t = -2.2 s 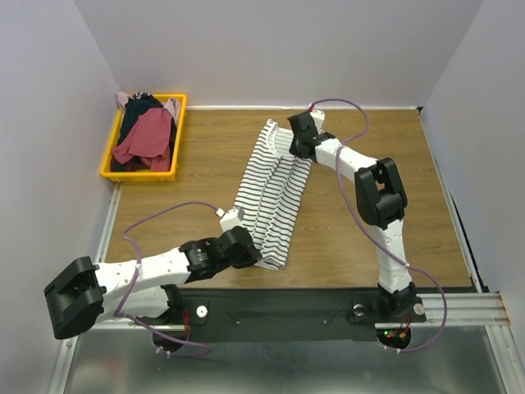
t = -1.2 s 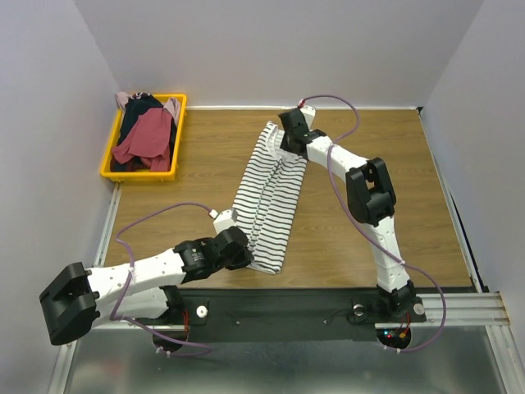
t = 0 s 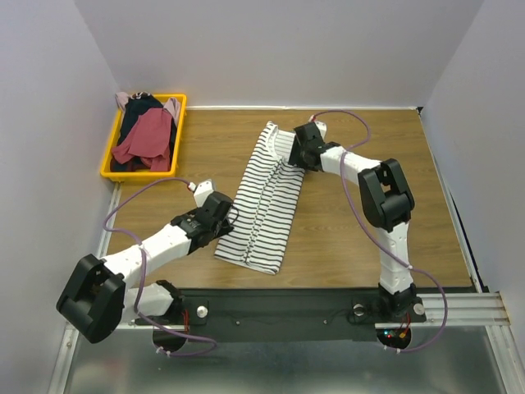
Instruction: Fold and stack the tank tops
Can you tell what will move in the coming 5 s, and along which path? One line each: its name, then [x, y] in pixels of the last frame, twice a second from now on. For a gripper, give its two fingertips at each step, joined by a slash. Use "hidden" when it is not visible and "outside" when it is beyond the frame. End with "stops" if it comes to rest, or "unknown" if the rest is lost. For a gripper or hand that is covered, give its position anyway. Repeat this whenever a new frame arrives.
black-and-white striped tank top: [266, 201] [268, 196] [275, 184] [280, 178] [280, 178] [282, 180] [284, 187] [284, 193] [284, 193] [284, 193] [284, 199]
robot's left gripper: [221, 226]/[228, 224] [222, 211]/[228, 209] [229, 211]/[239, 208] [229, 221]/[240, 218] [228, 226]/[242, 221] [240, 227]/[246, 224] [260, 246]/[262, 245] [253, 251]/[261, 248] [253, 253]/[262, 249] [254, 253]/[259, 250] [257, 255]/[258, 255]
robot's right gripper: [292, 161]/[307, 165] [300, 143]/[302, 143] [306, 127]/[318, 128] [316, 135]/[340, 141] [302, 227]/[325, 233] [297, 236]/[316, 245] [304, 238]/[322, 249] [308, 243]/[322, 251] [307, 248]/[318, 255] [308, 252]/[314, 257] [311, 256]/[311, 256]

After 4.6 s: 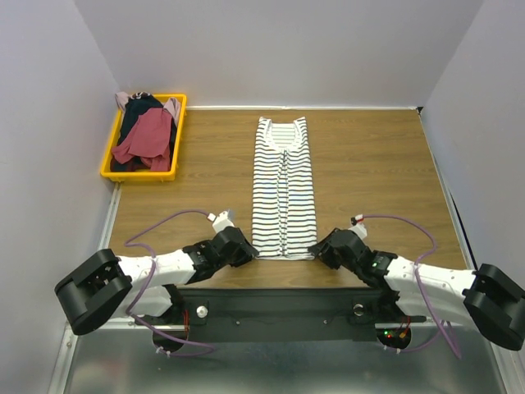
black-and-white striped tank top: [284, 193] [285, 200] [285, 227] [283, 211] [284, 201] [284, 193] [283, 189] [283, 182] [282, 173] [284, 166] [284, 166]
robot's left gripper: [255, 253]/[257, 252] [260, 261]/[261, 261] [264, 294]/[264, 294] [263, 263]/[264, 262] [257, 227]/[258, 227] [256, 203]/[257, 203] [259, 195]/[260, 195] [255, 182]/[256, 181] [260, 168]/[261, 168] [266, 156]/[274, 154] [261, 148]/[273, 145]
robot's right gripper: [309, 254]/[313, 257] [313, 260]/[313, 260] [317, 291]/[317, 291] [311, 256]/[311, 256] [311, 221]/[311, 221] [310, 198]/[310, 198] [307, 193]/[307, 193] [305, 180]/[305, 180] [303, 175]/[303, 175] [302, 163]/[311, 167] [300, 162]/[315, 168]

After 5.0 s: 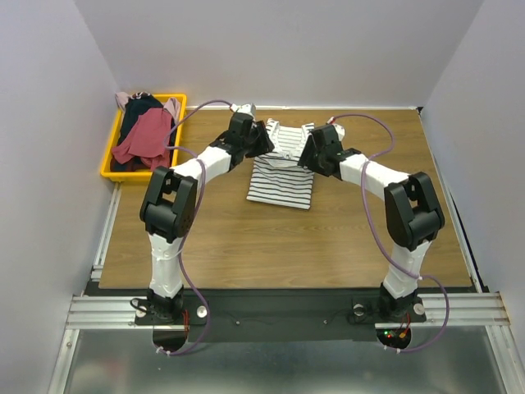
black-and-white striped tank top: [284, 166] [284, 166] [284, 166] [284, 166] [289, 164] [288, 177] [288, 208] stops
robot's left gripper: [261, 148]/[273, 145] [255, 162]/[259, 160] [265, 185]/[267, 184] [262, 191]/[264, 190] [260, 196]/[261, 196] [259, 204]/[263, 202] [238, 210]/[245, 206] [239, 225]/[249, 221] [245, 236]/[257, 233] [243, 244]/[255, 240] [245, 255]/[259, 247]
robot's right gripper: [300, 162]/[315, 168] [296, 167]/[298, 167] [282, 165]/[283, 165] [281, 164]/[282, 164] [290, 159]/[293, 161] [285, 174]/[292, 175] [271, 215]/[282, 212] [288, 209]/[301, 208] [316, 216]/[321, 217] [308, 210]/[319, 210] [316, 226]/[334, 228]

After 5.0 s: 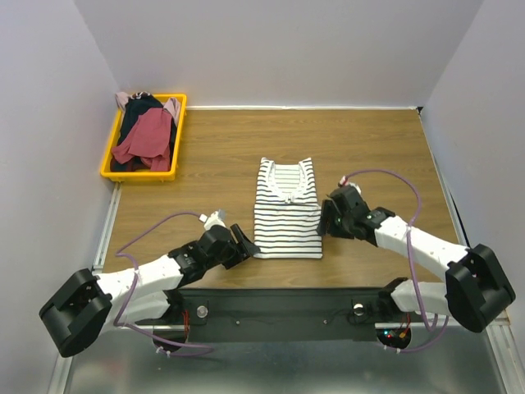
black-and-white striped tank top: [287, 212] [287, 212] [287, 212] [287, 212] [287, 212] [286, 216] [285, 218] [285, 219] [285, 229] [282, 239] [275, 229]
robot's left gripper: [245, 256]/[259, 248] [248, 259]/[258, 253] [253, 256]/[261, 250] [255, 255]/[260, 251] [256, 254]/[257, 253] [258, 258]/[258, 258] [258, 263]/[258, 263] [258, 263]/[258, 263] [262, 268]/[262, 268] [267, 291]/[267, 291] [264, 264]/[264, 264]
robot's right gripper: [318, 231]/[335, 234] [321, 254]/[335, 260] [315, 255]/[327, 263] [315, 256]/[323, 263] [318, 252]/[322, 257] [324, 251]/[324, 251] [322, 259]/[330, 263] [314, 259]/[320, 263] [319, 264]/[319, 264] [315, 280]/[315, 280] [302, 247]/[302, 247]

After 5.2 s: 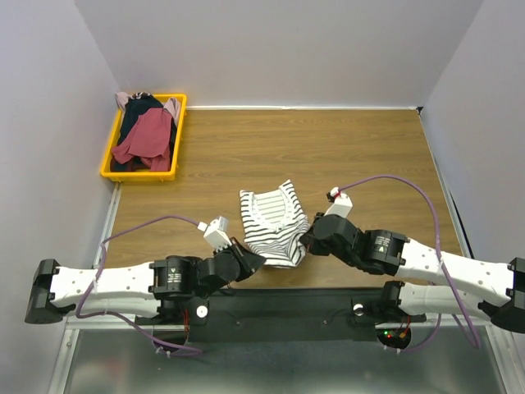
black-and-white striped tank top: [273, 226] [274, 210] [272, 196] [272, 193] [279, 222] [283, 235] [278, 222] [271, 216] [271, 216] [273, 215] [278, 214]
robot's left gripper: [262, 257]/[262, 257] [246, 227]/[246, 227] [240, 180]/[240, 180] [245, 172]/[245, 172] [255, 219]/[255, 219] [253, 207]/[253, 207] [247, 195]/[248, 194] [242, 175]/[252, 168] [256, 193]/[256, 193] [253, 186]/[253, 186] [253, 188]/[253, 188]
robot's right gripper: [301, 238]/[301, 238] [307, 213]/[307, 213] [301, 174]/[301, 174] [296, 177]/[296, 177] [310, 225]/[310, 225] [314, 213]/[314, 213] [309, 205]/[318, 208] [308, 189]/[316, 191] [286, 206]/[289, 206] [295, 194]/[298, 195] [292, 189]/[304, 192]

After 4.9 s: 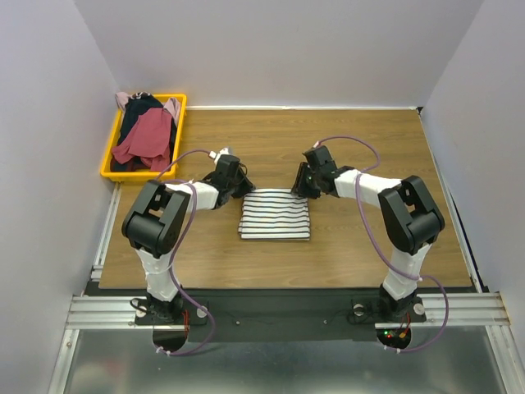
black-and-white striped tank top: [275, 214] [289, 215] [293, 217] [295, 218] [305, 194] [315, 169] [347, 146] [380, 136] [392, 133] stops
robot's left gripper: [254, 187]/[254, 187] [254, 206]/[254, 206] [259, 216]/[259, 216] [264, 223]/[264, 222] [259, 215]/[260, 215] [260, 189]/[261, 189] [253, 193]/[254, 193] [247, 192]/[248, 192] [247, 195]/[247, 195] [246, 193]/[247, 193] [244, 190]/[244, 190]
robot's right gripper: [293, 192]/[300, 194] [308, 189]/[326, 196] [311, 243]/[327, 254] [302, 237]/[311, 250] [318, 222]/[319, 223] [333, 177]/[334, 177] [369, 152]/[370, 152] [403, 140]/[404, 140] [415, 138]/[419, 138] [412, 131]/[430, 136] [392, 127]/[414, 139]

